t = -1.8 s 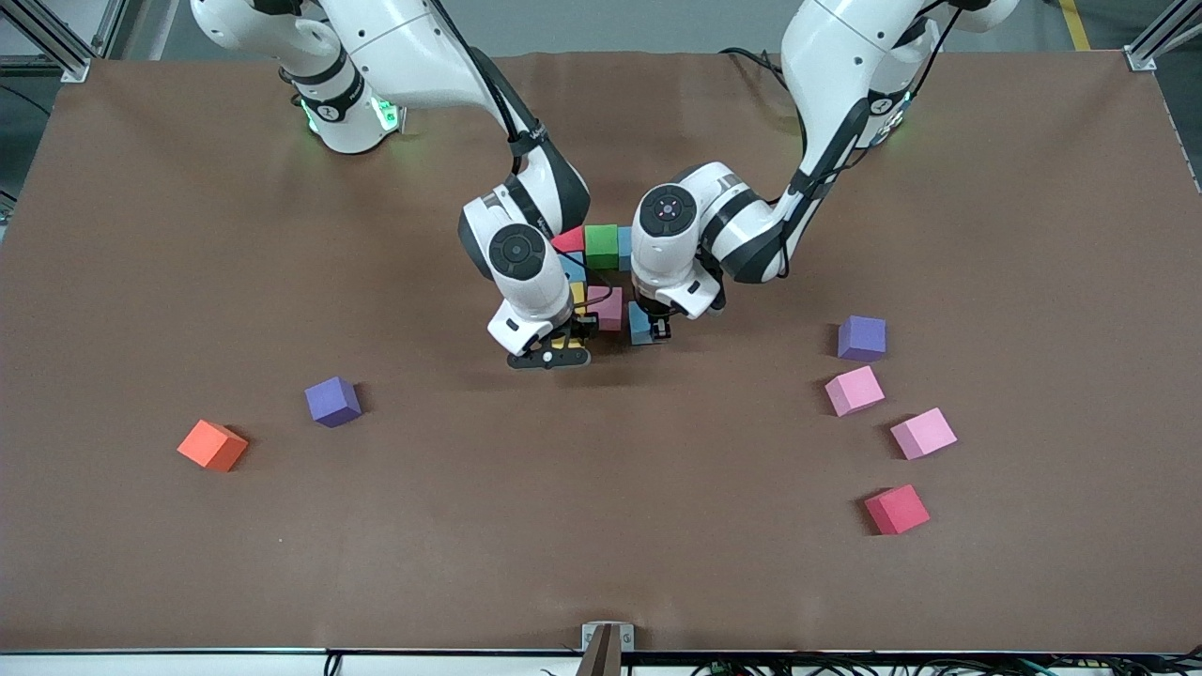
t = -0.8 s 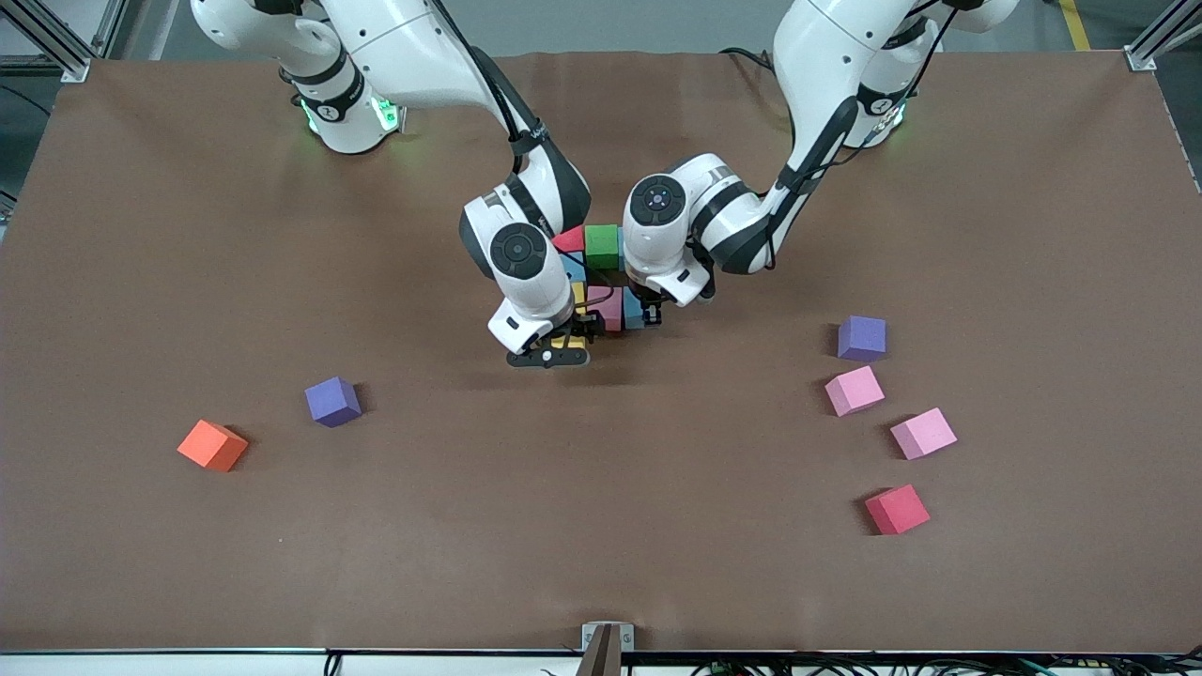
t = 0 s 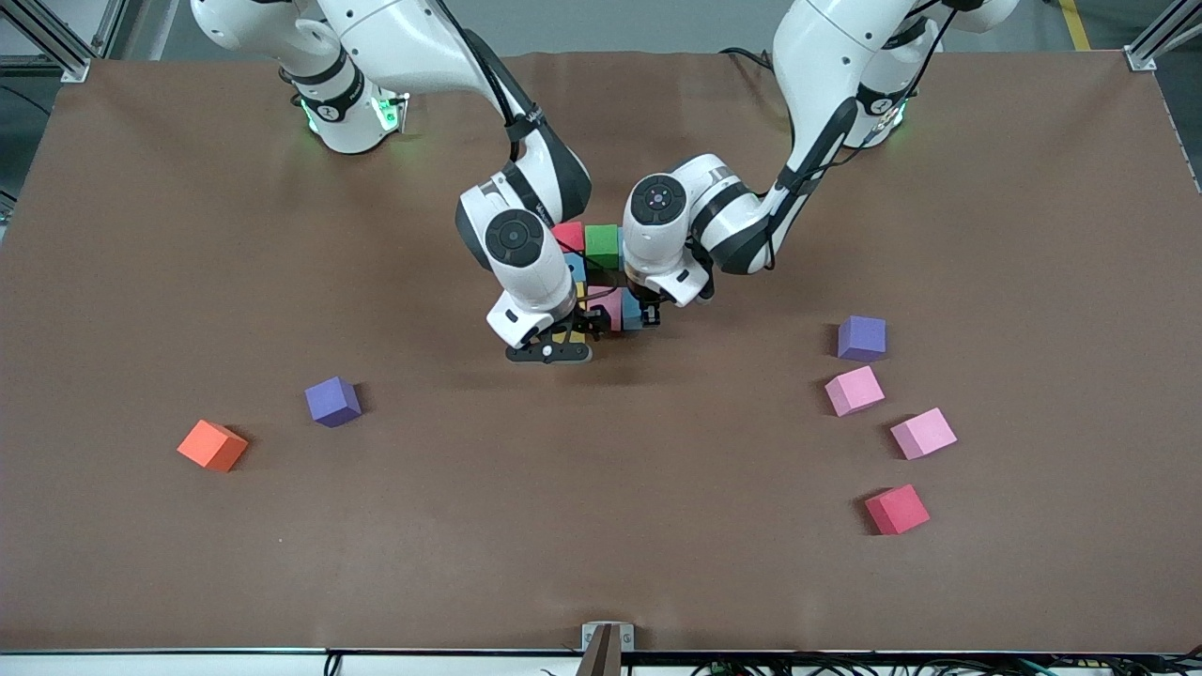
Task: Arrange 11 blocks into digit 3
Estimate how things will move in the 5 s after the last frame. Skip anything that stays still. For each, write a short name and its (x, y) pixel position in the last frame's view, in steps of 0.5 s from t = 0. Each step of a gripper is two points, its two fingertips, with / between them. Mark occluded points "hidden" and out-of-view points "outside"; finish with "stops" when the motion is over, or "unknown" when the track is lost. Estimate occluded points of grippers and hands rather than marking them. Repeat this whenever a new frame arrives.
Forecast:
robot's left gripper: (646, 320)/(644, 295) (645, 321)/(643, 295) (642, 332)/(638, 288) (643, 335)/(639, 289) (690, 377)/(691, 325) (734, 411)/(746, 358) (768, 413)/(796, 362) (802, 406)/(843, 360) (856, 387)/(910, 349) (896, 376)/(959, 346) (933, 377)/(1001, 355)
robot's right gripper: (547, 337)/(596, 335) (505, 345)/(558, 349) (329, 406)/(382, 418) (262, 414)/(317, 417) (270, 410)/(323, 398) (285, 406)/(335, 390) (291, 411)/(340, 393) stops

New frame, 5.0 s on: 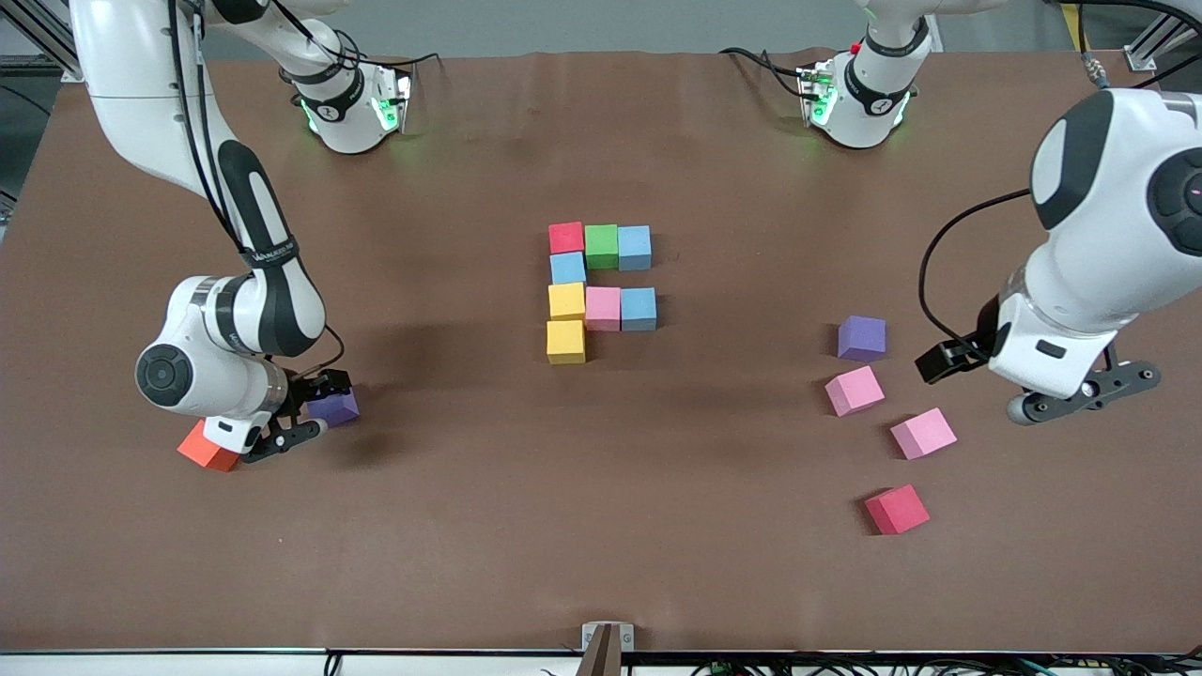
purple block: (332, 402) (332, 402) (332, 402) (332, 403) (326, 420) (419, 424) (507, 405) (544, 393) (564, 386) stops
robot's left gripper: (931, 377)/(998, 355) (937, 378)/(1006, 360) (920, 385)/(986, 369) (912, 389)/(976, 374) (918, 395)/(982, 381) (935, 399)/(998, 386) (947, 402)/(1009, 388) (934, 411)/(992, 398) (932, 447)/(985, 432) (927, 450)/(976, 436) (915, 446)/(963, 432)
robot's right gripper: (298, 410)/(345, 390) (302, 413)/(348, 393) (306, 413)/(350, 393) (316, 410)/(345, 396) (309, 426)/(337, 414) (399, 430)/(430, 422) (495, 402)/(525, 398) (528, 388)/(557, 383) (554, 383)/(583, 380) stops

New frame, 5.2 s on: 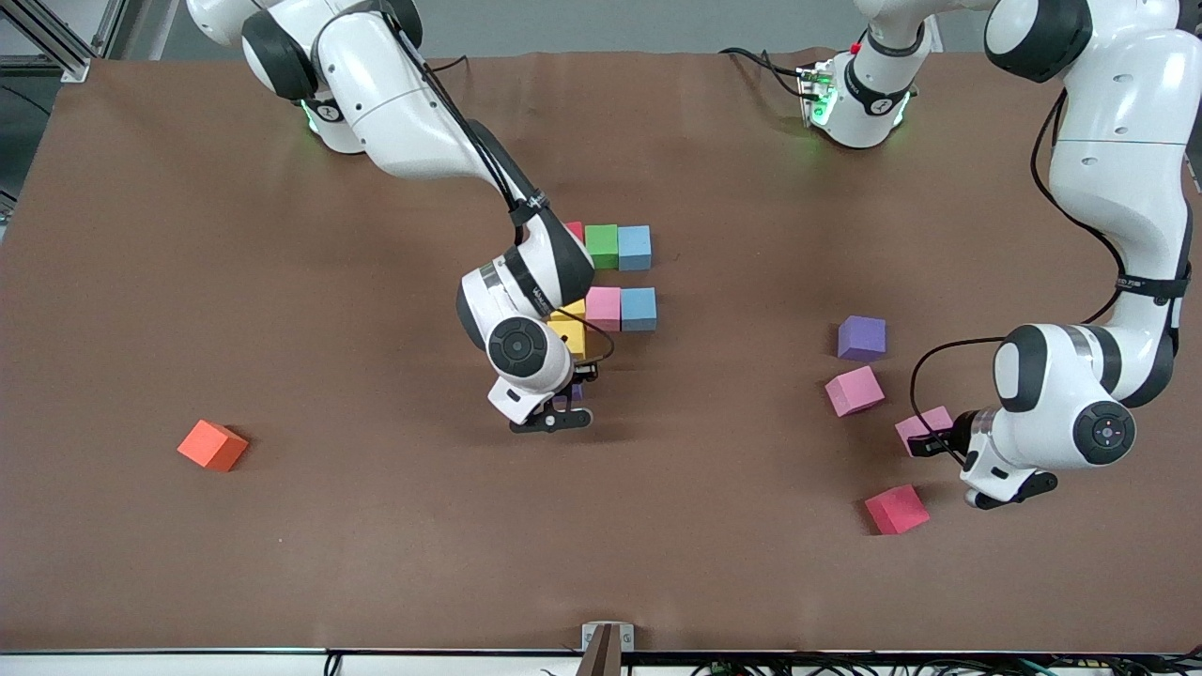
pink block: (928, 432) (933, 434) (929, 427) (881, 418) (843, 411) (797, 398) (749, 396) (720, 402) (705, 406) (691, 409) (679, 413)
robot's left gripper: (914, 444)/(953, 432) (929, 449)/(958, 440) (922, 442)/(951, 429) (876, 433)/(904, 417) (840, 426)/(865, 406) (793, 415)/(817, 393) (742, 415)/(761, 390) (723, 421)/(736, 392) (704, 427)/(711, 396) (698, 429)/(701, 397) (690, 429)/(687, 398)
robot's right gripper: (550, 381)/(578, 378) (551, 380)/(580, 377) (552, 380)/(581, 377) (554, 379)/(583, 376) (554, 379)/(583, 376) (554, 378)/(583, 375) (555, 377)/(583, 374) (556, 374)/(585, 370) (555, 372)/(585, 369) (545, 369)/(593, 364) (547, 360)/(597, 357)

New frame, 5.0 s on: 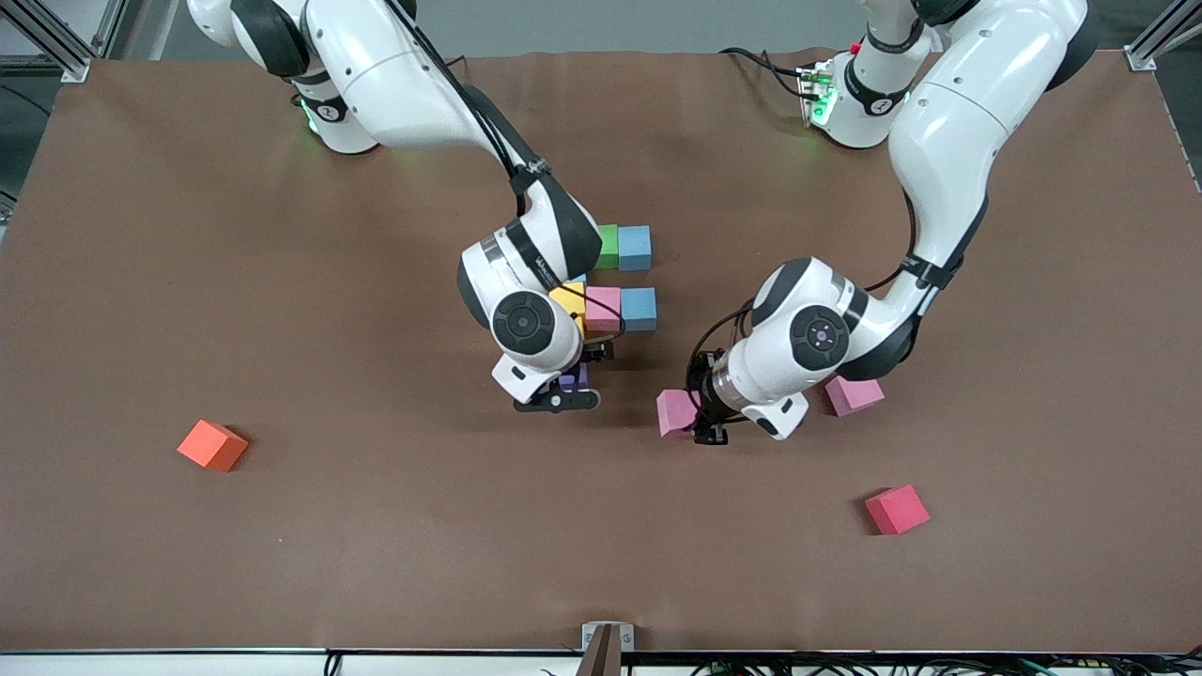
pink block: (678, 413) (650, 391) (637, 382) (616, 378) (601, 375) stops
robot's left gripper: (688, 428)/(685, 397) (656, 405)/(655, 376) (641, 398)/(642, 369) (620, 392)/(623, 364) (603, 388)/(606, 360) (603, 388)/(605, 360) (606, 398)/(608, 351) (608, 395)/(610, 346) (664, 428)/(668, 373) (770, 475)/(781, 419) (843, 483)/(866, 431)
robot's right gripper: (546, 359)/(597, 355) (477, 371)/(534, 378) (280, 421)/(335, 446) (79, 396)/(137, 422) outside/(26, 350) outside/(39, 325) outside/(43, 322) outside/(44, 315) outside/(62, 309) outside/(63, 292) (30, 290)/(106, 292)

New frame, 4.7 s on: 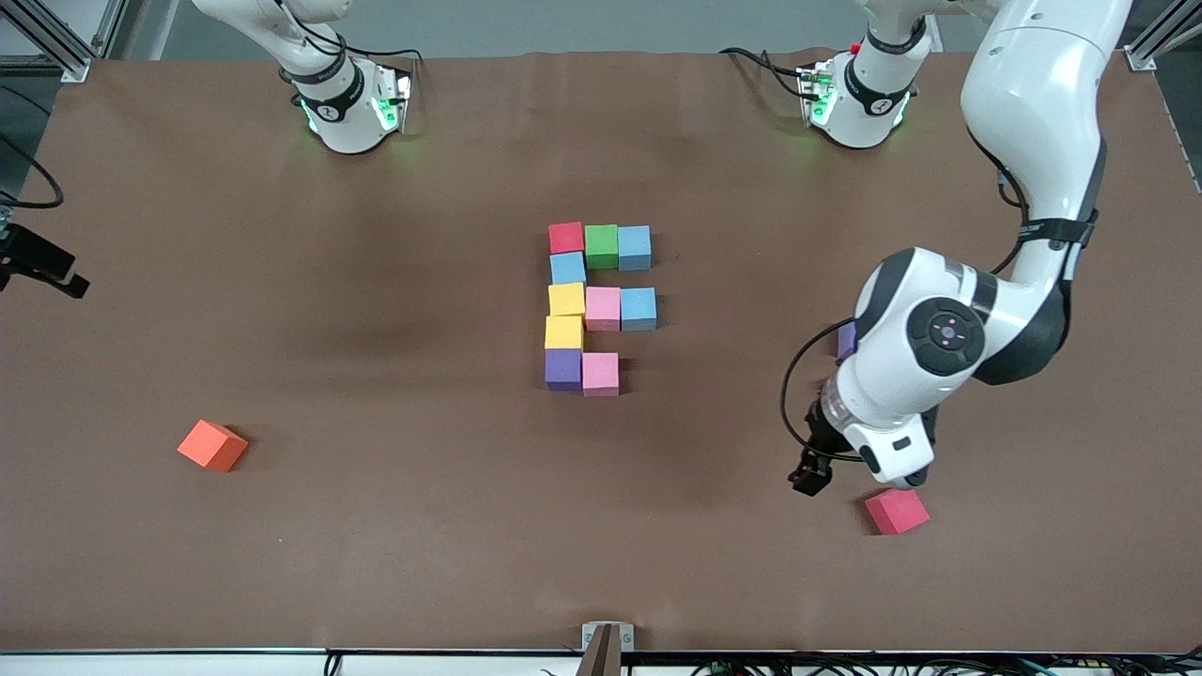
red block: (896, 509) (896, 509) (896, 509) (896, 509) (896, 509) (896, 509) (893, 510) (868, 502) (802, 482) (731, 462) (678, 439)
robot's left gripper: (797, 480)/(811, 425) (869, 484)/(900, 438) (893, 479)/(936, 448) (908, 511)/(949, 484) (903, 534)/(944, 507) (896, 539)/(935, 513) (887, 535)/(913, 513) (867, 526)/(886, 503) (803, 508)/(816, 478) (741, 489)/(747, 455) (683, 459)/(688, 426)

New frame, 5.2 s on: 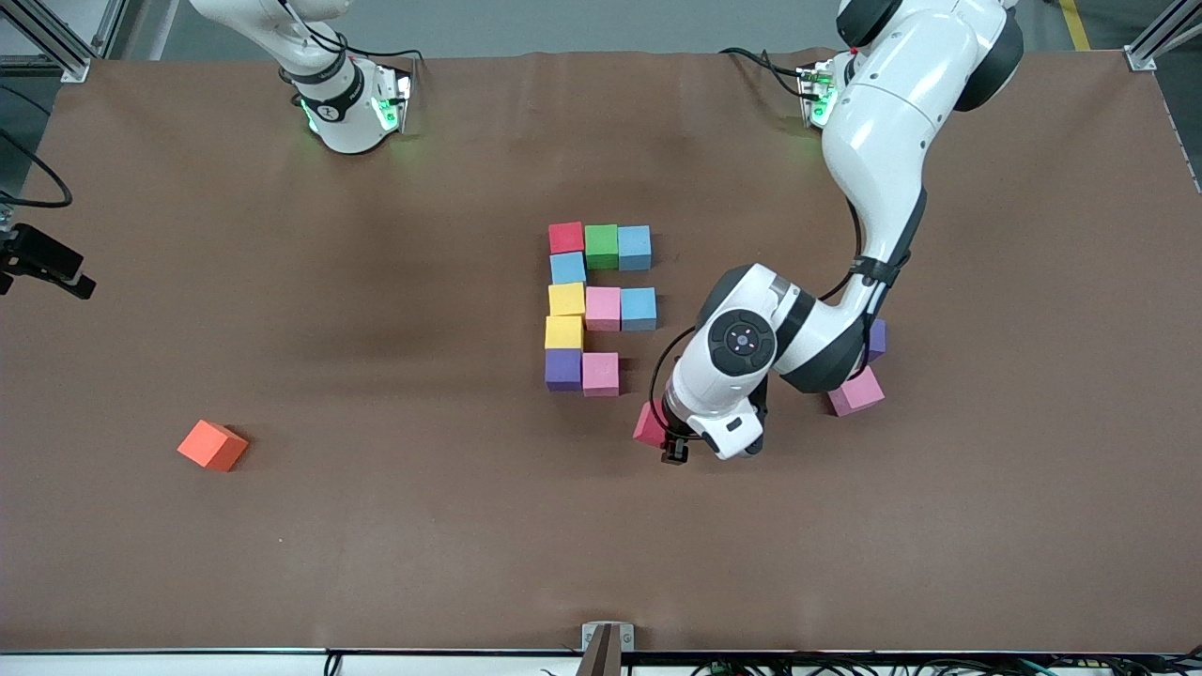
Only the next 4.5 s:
red block: (655, 426) (638, 415) (624, 406) (620, 399) (623, 397) (633, 401) (650, 394) (643, 379) stops
robot's left gripper: (667, 448)/(671, 415) (648, 436)/(652, 403) (635, 426)/(638, 393) (629, 419)/(631, 387) (632, 415)/(633, 384) (646, 422)/(644, 390) (663, 413)/(657, 382) (658, 396)/(652, 366) stops

